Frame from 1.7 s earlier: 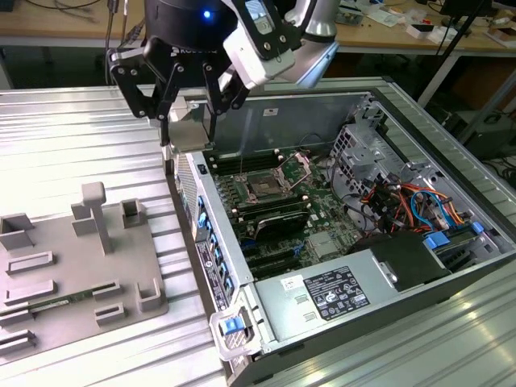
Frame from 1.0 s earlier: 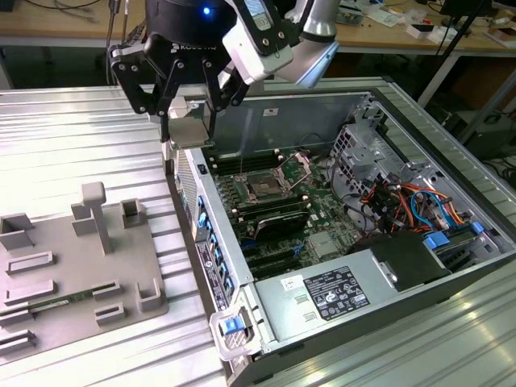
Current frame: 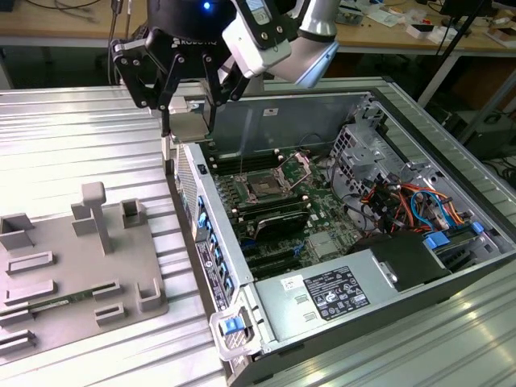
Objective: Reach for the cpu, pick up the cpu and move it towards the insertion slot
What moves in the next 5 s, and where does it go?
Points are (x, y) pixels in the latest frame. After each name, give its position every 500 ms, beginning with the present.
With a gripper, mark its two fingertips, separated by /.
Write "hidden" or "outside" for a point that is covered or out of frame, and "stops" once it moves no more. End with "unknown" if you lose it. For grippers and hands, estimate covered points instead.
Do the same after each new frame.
square silver CPU: (189, 127) (189, 127) (190, 127) (193, 126) (200, 125) (210, 124) (220, 123) (224, 121) (228, 119) (233, 116) (243, 114)
gripper: (205, 135)/(168, 140) (205, 135)/(168, 140) (205, 135)/(168, 140) (209, 134)/(173, 139) (217, 133)/(181, 138) (223, 132)/(188, 137) (233, 131)/(198, 135) (239, 129)/(205, 134) (241, 128)/(208, 132) (243, 123)/(211, 128) (254, 120)/(223, 124)

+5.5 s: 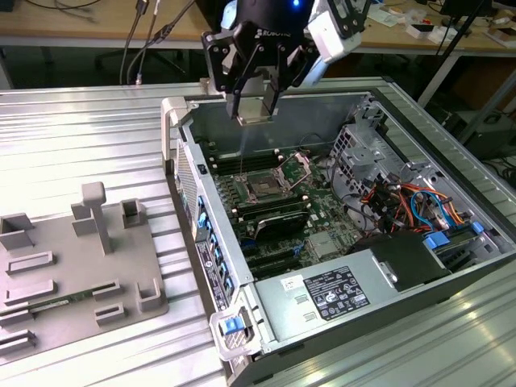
square silver CPU: (253, 111) (260, 110) (267, 108) (273, 107) (280, 105) (285, 103) (289, 102) (289, 102) (289, 102) (287, 97) (287, 93)
gripper: (262, 118)/(231, 122) (270, 115)/(240, 119) (276, 114)/(246, 118) (282, 112)/(253, 116) (288, 110)/(260, 113) (294, 108)/(267, 111) (297, 107)/(270, 110) (297, 106)/(270, 110) (297, 106)/(270, 109) (295, 103)/(268, 106) (294, 98)/(268, 100)

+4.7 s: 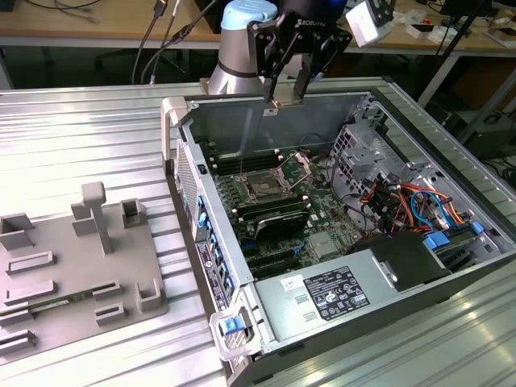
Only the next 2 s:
square silver CPU: (286, 95) (288, 91) (290, 88) stops
gripper: (294, 101)/(267, 104) (295, 97)/(269, 99) (296, 95)/(270, 97) stops

